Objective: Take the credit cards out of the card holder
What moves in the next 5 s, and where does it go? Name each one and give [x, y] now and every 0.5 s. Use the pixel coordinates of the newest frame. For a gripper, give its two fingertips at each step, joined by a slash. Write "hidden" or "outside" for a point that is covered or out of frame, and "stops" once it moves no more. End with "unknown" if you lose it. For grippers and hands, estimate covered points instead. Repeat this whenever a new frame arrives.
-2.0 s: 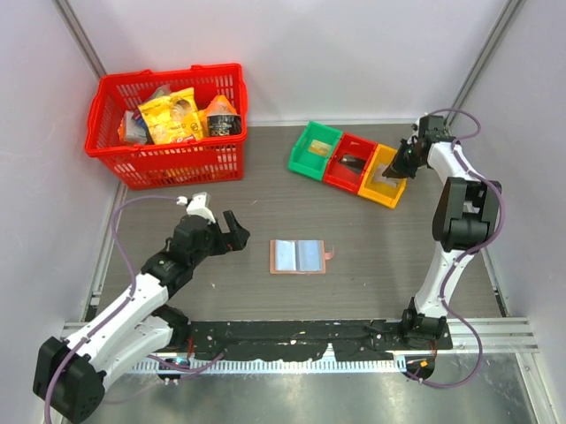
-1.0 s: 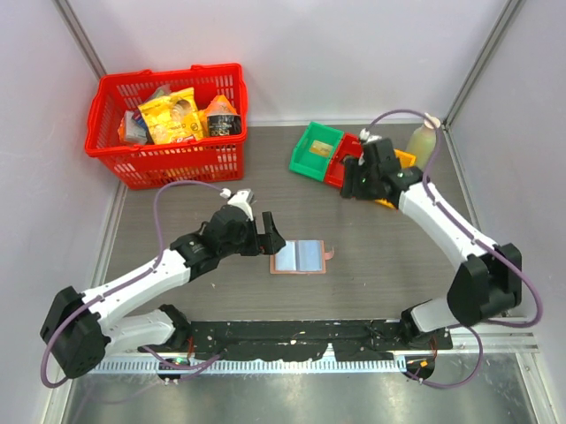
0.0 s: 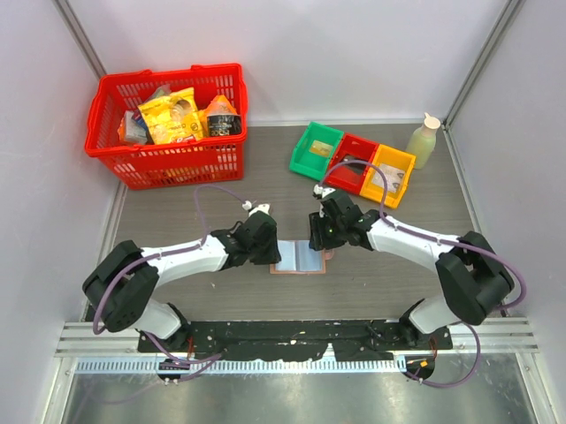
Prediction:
robot's right gripper: [311, 246]/[321, 243] [308, 245]/[318, 242] [307, 246]/[316, 243] [304, 248]/[309, 247] [288, 251]/[295, 249] [300, 240]/[317, 234] [305, 243]/[317, 237] [305, 245]/[313, 241] [302, 247]/[307, 245] [299, 246]/[309, 242] [302, 246]/[315, 240]

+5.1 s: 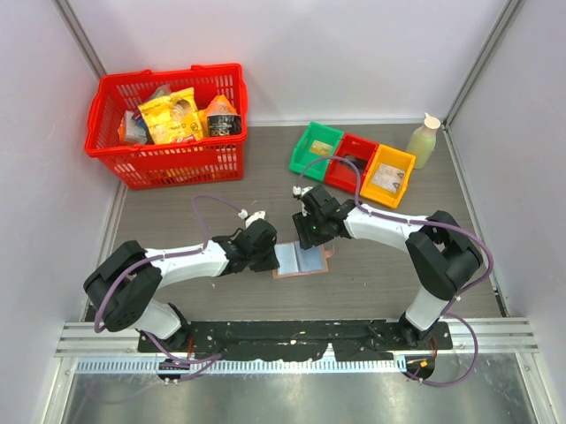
robot's left gripper: [275, 265]/[278, 264] [275, 265]/[278, 265] [279, 265]/[282, 264] [268, 267]/[278, 264] [266, 260]/[283, 255] [268, 265]/[279, 262] [271, 265]/[277, 263] [276, 265]/[279, 263] [281, 264]/[284, 263] [273, 265]/[284, 260] [279, 260]/[288, 257]
robot's right gripper: [302, 246]/[313, 242] [297, 249]/[309, 245] [283, 255]/[292, 254] [271, 246]/[283, 243] [301, 247]/[316, 243] [301, 255]/[314, 252] [300, 256]/[312, 254] [284, 255]/[290, 255] [289, 253]/[300, 252] [314, 255]/[335, 255] [315, 258]/[333, 258]

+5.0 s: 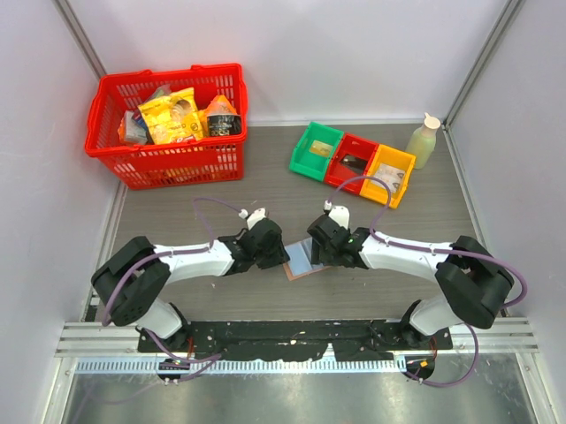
robot's left gripper: [279, 260]/[288, 258] [284, 259]/[288, 257] [285, 259]/[289, 258] [276, 262]/[284, 259] [275, 262]/[282, 259] [275, 262]/[283, 260] [282, 260]/[290, 258] [290, 252]/[298, 249] [291, 250]/[297, 247] [289, 251]/[296, 248] [300, 245]/[309, 242]
robot's right gripper: [315, 258]/[333, 258] [316, 259]/[327, 259] [301, 257]/[310, 256] [311, 249]/[321, 249] [300, 254]/[318, 249] [299, 258]/[315, 253] [304, 256]/[311, 254] [304, 255]/[310, 255] [299, 263]/[311, 260] [313, 254]/[324, 250] [329, 251]/[334, 251]

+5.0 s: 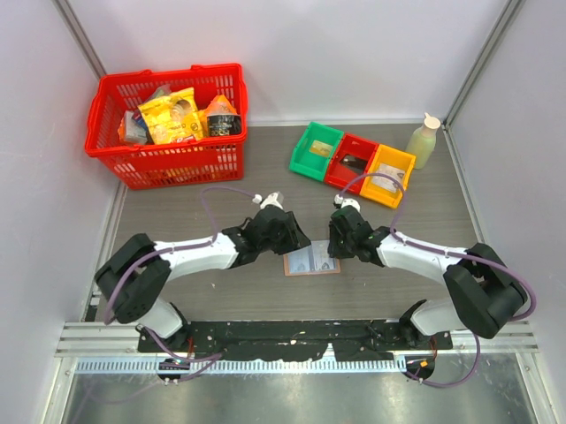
robot's left gripper: [300, 245]/[309, 242] [310, 254]/[317, 251] [311, 252]/[317, 249] [312, 257]/[316, 255] [309, 255]/[312, 254] [311, 256]/[312, 255] [313, 255]/[314, 255] [309, 257]/[309, 257] [309, 257]/[312, 256] [311, 256]/[315, 255] [308, 255]/[309, 254]

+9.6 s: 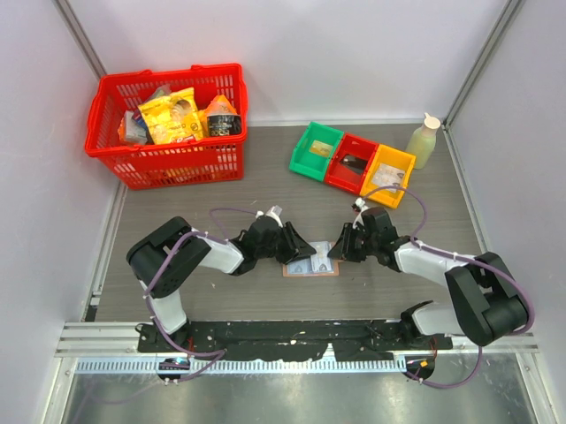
robot's left gripper: [309, 255]/[315, 251] [311, 254]/[317, 250] [312, 254]/[318, 251] [313, 252]/[318, 249] [314, 253]/[318, 251] [313, 256]/[314, 256] [311, 260]/[312, 260] [310, 260]/[310, 260] stops

